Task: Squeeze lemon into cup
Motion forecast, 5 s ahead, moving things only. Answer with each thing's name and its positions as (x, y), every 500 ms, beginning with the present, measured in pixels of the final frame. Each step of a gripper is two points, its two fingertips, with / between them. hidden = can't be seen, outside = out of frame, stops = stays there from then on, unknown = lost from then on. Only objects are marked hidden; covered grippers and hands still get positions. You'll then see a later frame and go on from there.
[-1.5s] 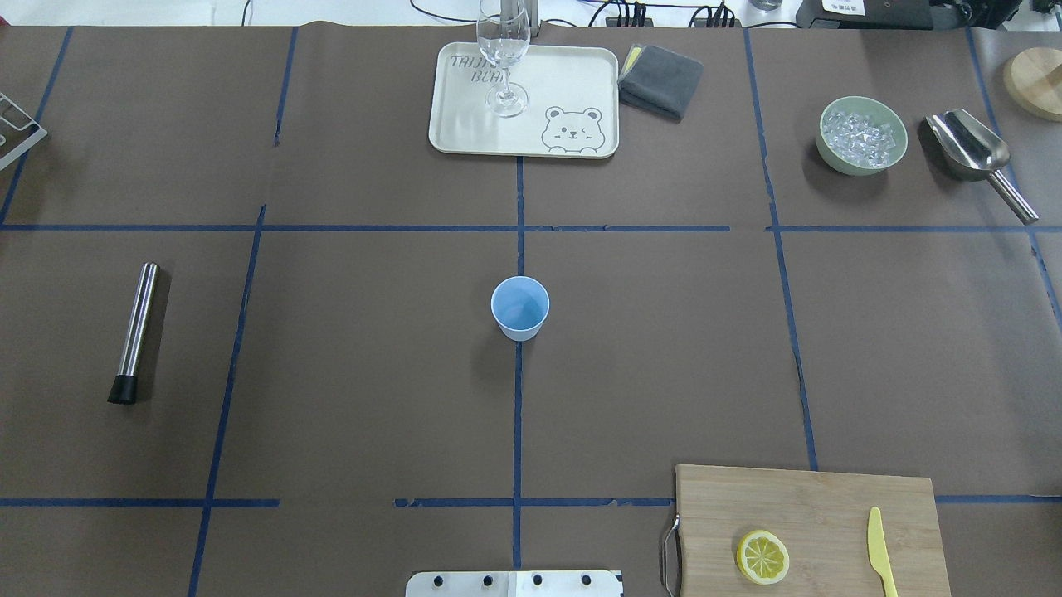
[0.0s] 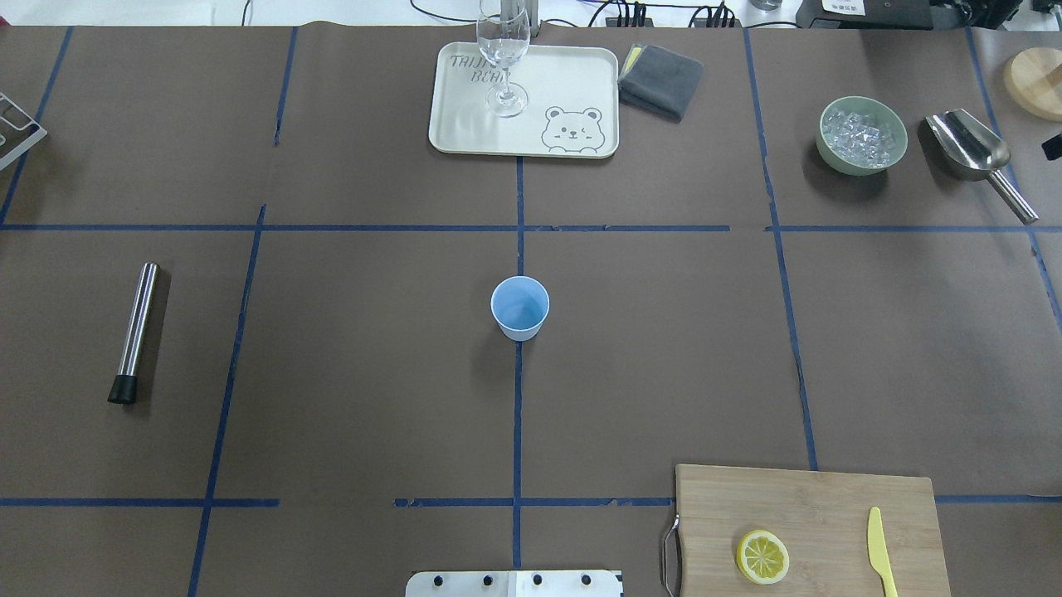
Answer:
robot's left gripper: outside outside outside/(55, 189) (2, 180)/(63, 191) stops
robot's right gripper: (1051, 155)/outside (933, 189)/(1001, 187) (821, 269)/(893, 273) (747, 373)/(817, 379) (710, 471)/(780, 473) (714, 512)/(784, 512) (720, 531)/(788, 531) (731, 533)/(799, 534) (734, 541)/(801, 541) (729, 554)/(796, 552) (728, 558)/(795, 556)

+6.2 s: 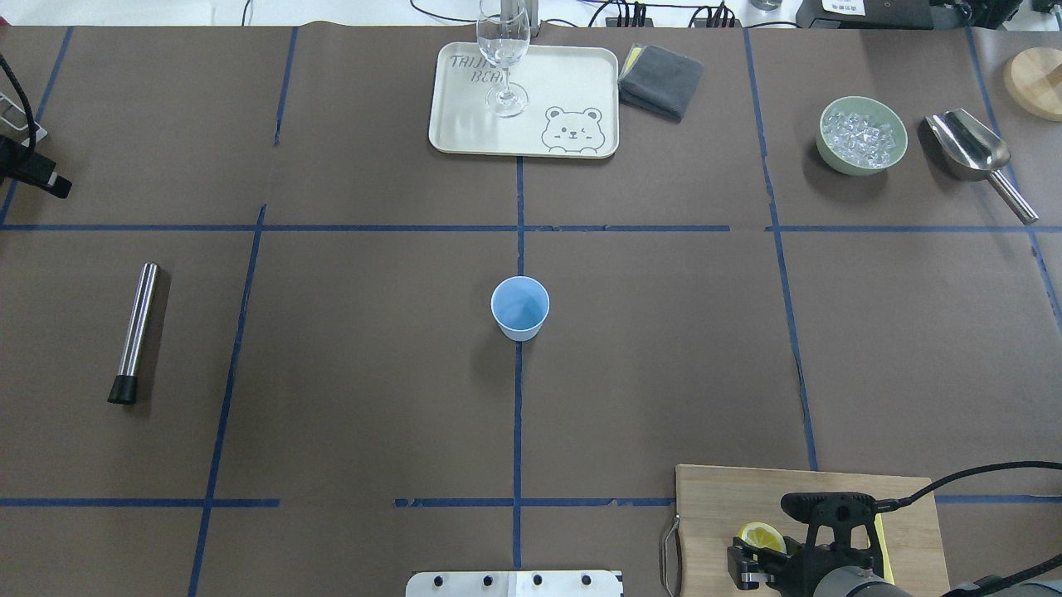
lemon slice: (762, 547) (758, 544) (755, 541) (752, 537) (756, 499) (750, 433) (650, 383) (521, 319) (506, 296) (511, 285) (516, 294)
robot's right gripper: (737, 545)/(782, 544) (744, 541)/(769, 541) (752, 540)/(768, 540) (763, 535)/(768, 535) (762, 504)/(766, 504) (742, 405)/(746, 407) (585, 325)/(590, 326) (516, 301)/(520, 302) (503, 277)/(507, 278) (516, 269)/(520, 269) (519, 279)/(523, 279)

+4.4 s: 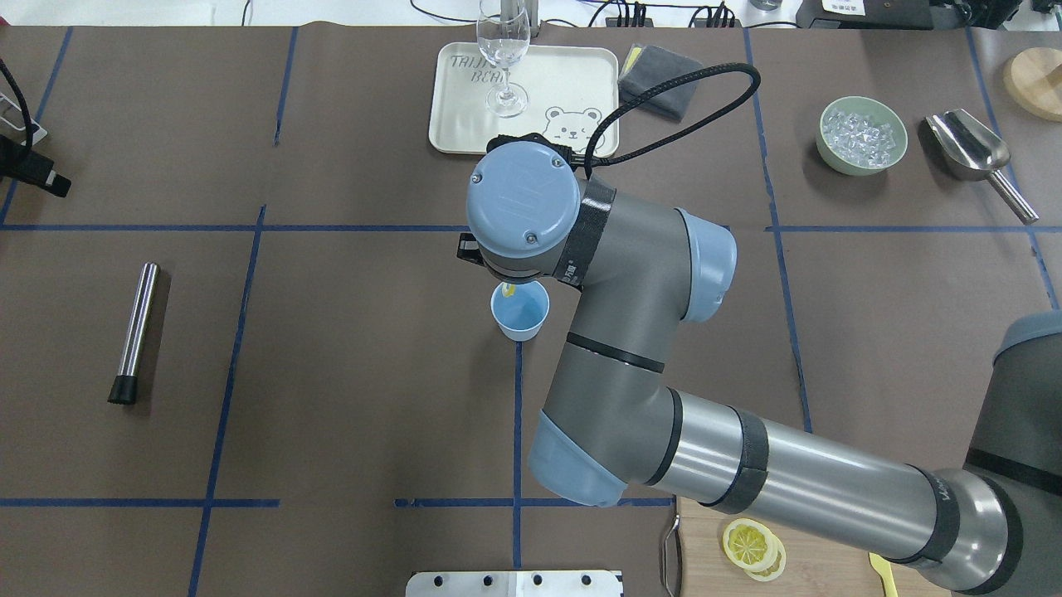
lemon slice: (509, 284) (516, 291) (516, 306) (521, 315) stops
robot's left gripper: (3, 177)/(63, 189) (3, 177)/(63, 188) (3, 177)/(63, 188) (5, 175)/(66, 186) (31, 180)/(92, 188) (75, 237)/(139, 241) (81, 260)/(143, 264) (99, 273)/(159, 275) (108, 279)/(166, 281) (119, 282)/(163, 284) (123, 285)/(166, 287)
robot's right gripper: (514, 268)/(518, 269) (519, 274)/(523, 275) (519, 289)/(523, 289) (503, 279)/(547, 284) (568, 238)/(640, 242) (754, 198)/(830, 191) (885, 181)/(960, 169) (904, 179)/(979, 167) stops

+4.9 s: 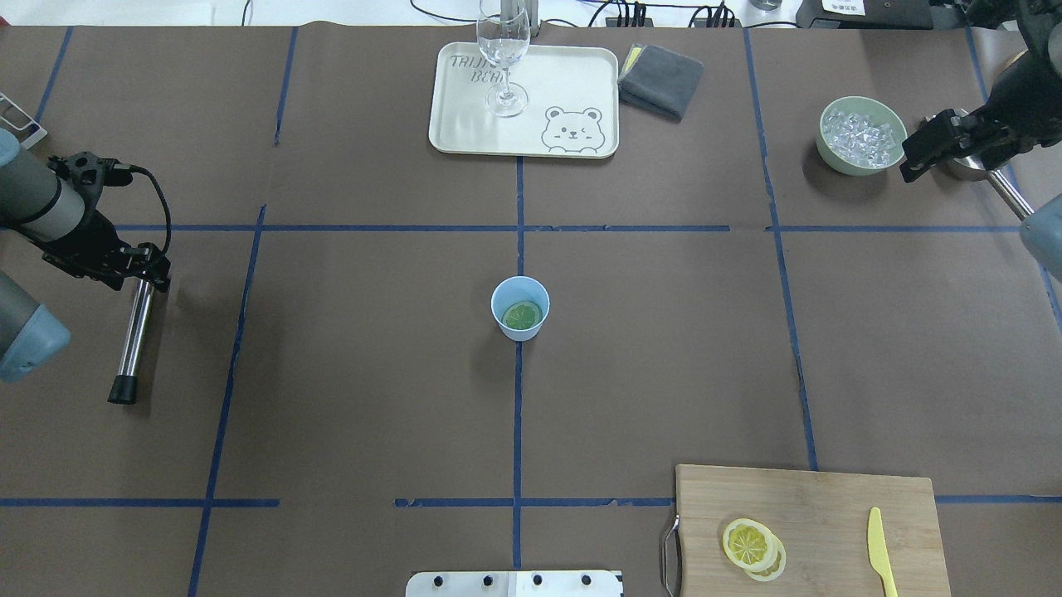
steel muddler with black tip: (136, 333) (136, 333) (143, 290) (151, 241) (169, 189) (246, 112) (316, 76) (421, 94) (457, 131) (486, 207) (515, 229)
robot's left gripper: (122, 285)/(165, 287) (129, 287)/(165, 289) (144, 280)/(161, 281) (160, 225)/(178, 228) (162, 123)/(184, 128) (248, 29)/(270, 36) outside (403, 13)/(426, 23) (450, 111)/(473, 121) (481, 170)/(503, 179) (505, 187)/(527, 196)
robot's right gripper: (906, 176)/(981, 165) (907, 175)/(982, 163) (908, 174)/(982, 163) (908, 173)/(983, 163) (916, 167)/(992, 158) (926, 166)/(1001, 159) (999, 137)/outside outside outside outside outside

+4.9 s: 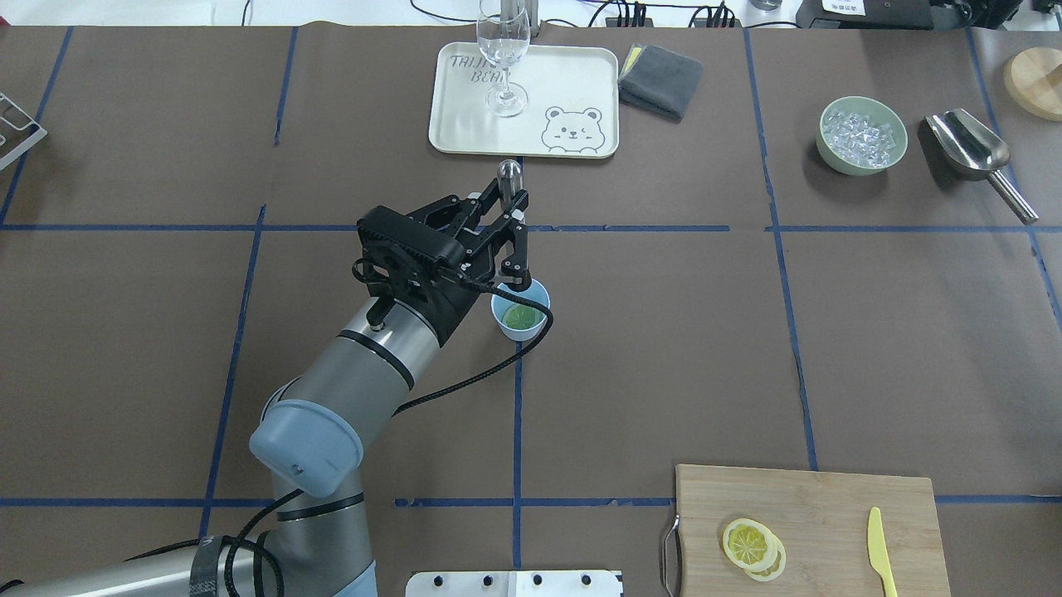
steel muddler with black tip: (514, 227) (520, 247) (520, 253) (518, 257) (517, 266) (520, 255) (523, 222) (503, 194) (410, 161) (210, 228) (33, 292)
robot's left gripper: (504, 184)/(525, 193) (513, 206)/(534, 216) (512, 212)/(532, 222) (510, 219)/(529, 228) (510, 228)/(529, 237) (512, 216)/(533, 226) (512, 177)/(534, 189) (486, 130)/(508, 143) (390, 105)/(407, 119) (157, 139)/(168, 154) (40, 225)/(50, 232)

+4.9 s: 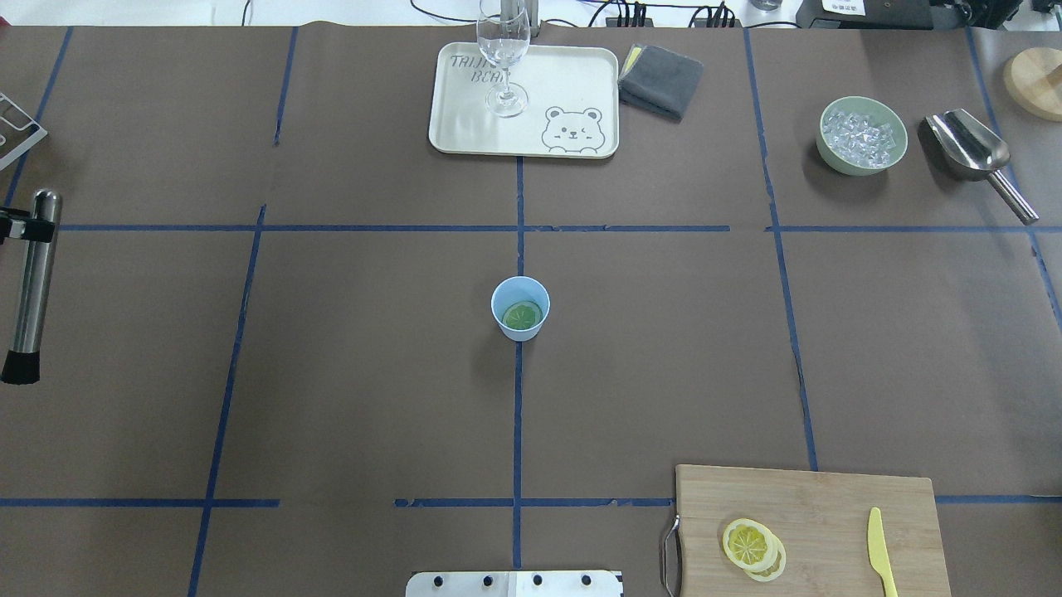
steel muddler with black tip: (33, 287) (35, 332) (65, 361) (97, 342) (117, 330) (124, 330) stops
robot's left gripper: (44, 220)/(54, 228) (39, 268)/(52, 270) (76, 313)/(92, 314) (106, 293)/(123, 293) (125, 282)/(142, 283) (125, 282)/(143, 283) (102, 274)/(157, 276) (32, 206)/(97, 209) outside outside outside

